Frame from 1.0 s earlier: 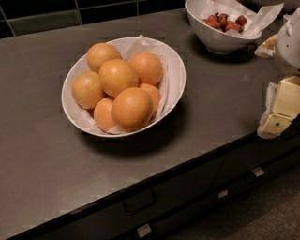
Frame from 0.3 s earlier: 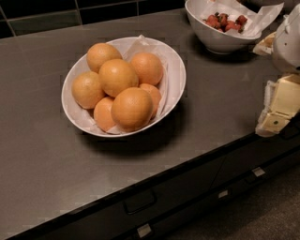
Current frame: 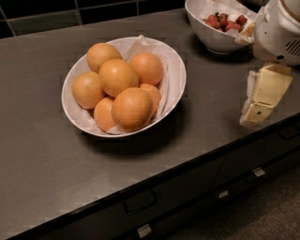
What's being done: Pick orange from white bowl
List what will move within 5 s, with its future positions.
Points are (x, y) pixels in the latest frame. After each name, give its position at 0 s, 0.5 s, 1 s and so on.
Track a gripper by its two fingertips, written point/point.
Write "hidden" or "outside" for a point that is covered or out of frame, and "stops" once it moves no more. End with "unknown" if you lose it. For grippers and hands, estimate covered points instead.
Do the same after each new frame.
robot gripper: (245, 124)/(236, 41) (225, 125)/(212, 40) (210, 127)/(201, 44) (174, 125)/(179, 43) (162, 124)/(171, 42) (148, 131)/(167, 47) (135, 135)/(163, 55) (123, 138)/(158, 62) (115, 138)/(155, 68) (112, 132)/(146, 80) (112, 127)/(141, 86)

